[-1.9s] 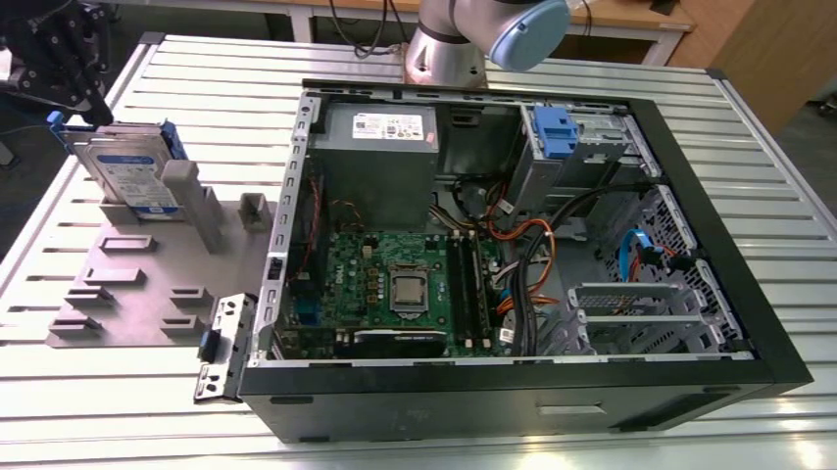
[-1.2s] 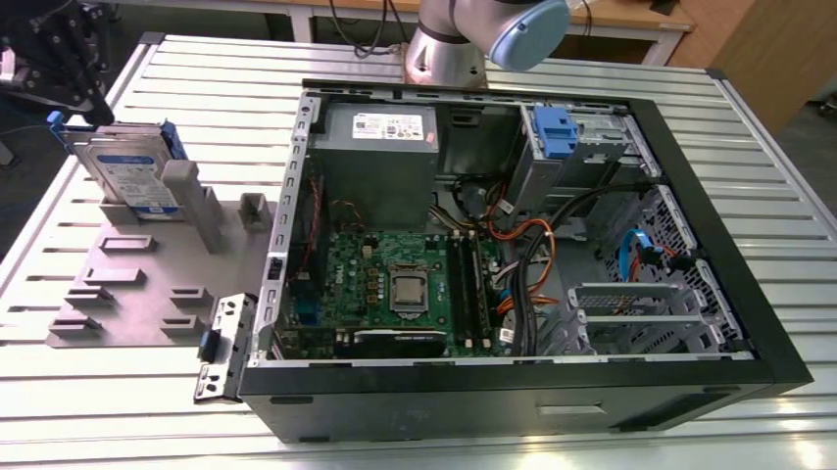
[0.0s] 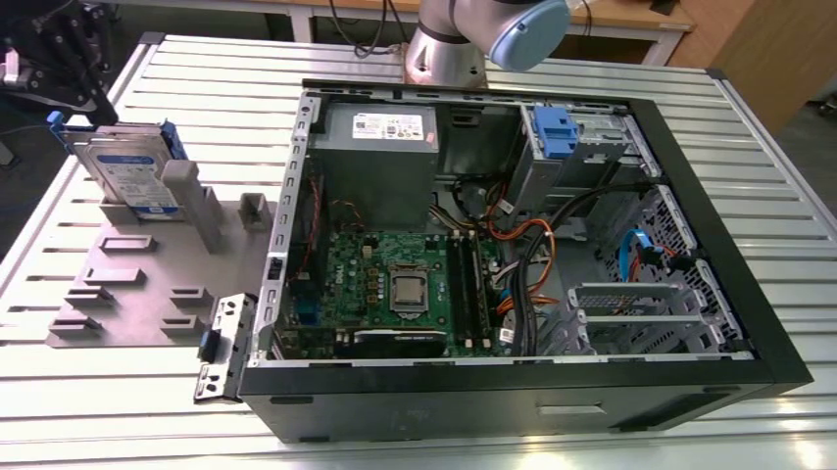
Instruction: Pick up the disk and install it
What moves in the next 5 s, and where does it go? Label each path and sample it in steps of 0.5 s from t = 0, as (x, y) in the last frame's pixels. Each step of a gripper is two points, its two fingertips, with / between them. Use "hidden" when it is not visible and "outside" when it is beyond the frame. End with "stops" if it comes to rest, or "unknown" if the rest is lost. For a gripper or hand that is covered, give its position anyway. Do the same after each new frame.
black robot gripper: (107, 125)/(111, 120) (109, 125)/(113, 120) (110, 125)/(114, 120) (111, 124)/(115, 119) (108, 126)/(116, 116) (105, 127)/(117, 112) (103, 129)/(118, 109) (99, 132)/(119, 105) (99, 135)/(121, 105) (102, 139)/(124, 109) (105, 144)/(126, 114)

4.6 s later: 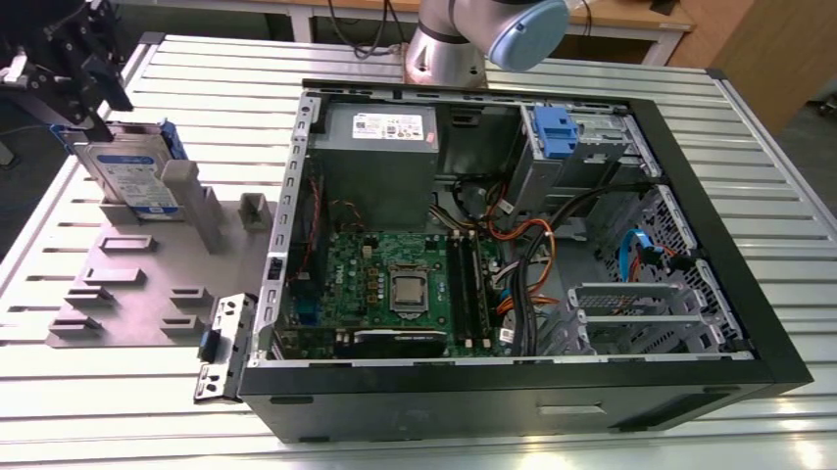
black robot gripper: (102, 140)/(124, 110) (105, 145)/(127, 115) (109, 151)/(130, 121) (112, 156)/(132, 126) (115, 161)/(135, 131) stops

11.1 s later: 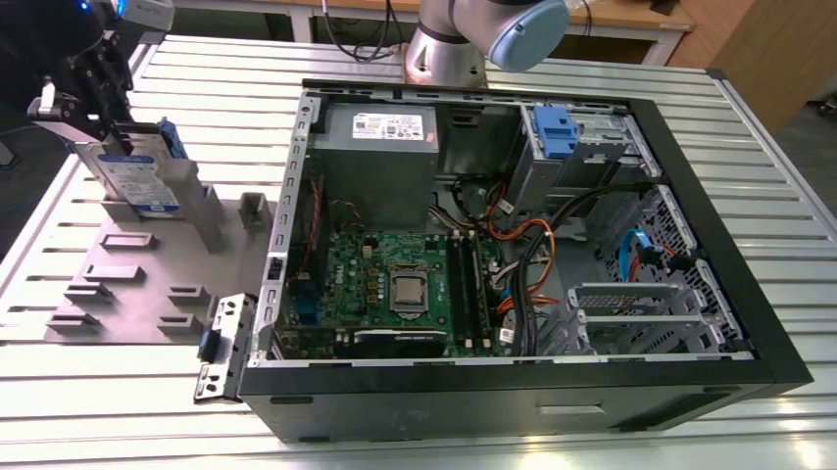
hard disk in blue caddy: (131, 168) (131, 168) (131, 167) (131, 167) (131, 167) (130, 166) (127, 163) (125, 158) (122, 153) (118, 146) (116, 142)
black robot gripper: (120, 154)/(128, 138) (120, 154)/(128, 138) (120, 154)/(128, 138) (120, 154)/(128, 138) (120, 154)/(128, 138) (120, 153)/(127, 137) (116, 148)/(124, 133) (112, 143)/(120, 127) (109, 137)/(117, 121) (104, 129)/(112, 113) (101, 123)/(109, 107)

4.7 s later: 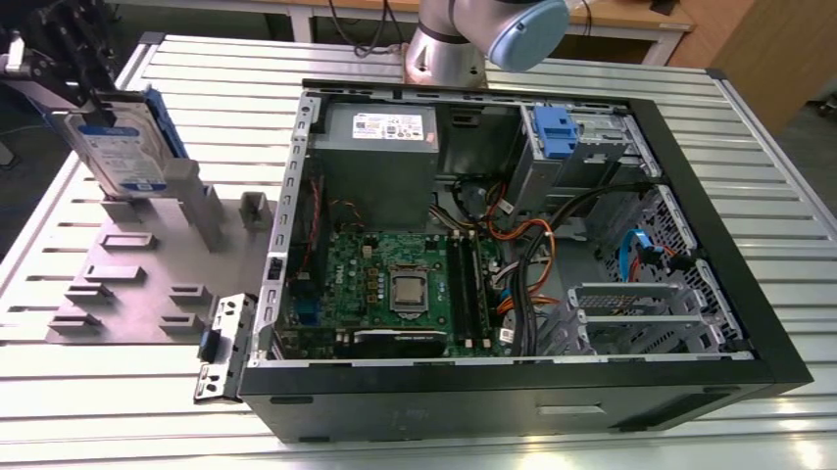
hard disk in blue caddy: (116, 144) (115, 140) (114, 137) (112, 134) (111, 131) (105, 119) (100, 108) (95, 96) (92, 89) (89, 84) (87, 78)
black robot gripper: (102, 125)/(110, 110) (100, 121)/(108, 106) (97, 117)/(105, 102) (95, 114)/(103, 98) (93, 110)/(101, 94) (83, 96)/(91, 80) (74, 82)/(83, 66) (66, 68)/(75, 52) (61, 60)/(70, 44) (56, 54)/(65, 38) (52, 47)/(61, 31)

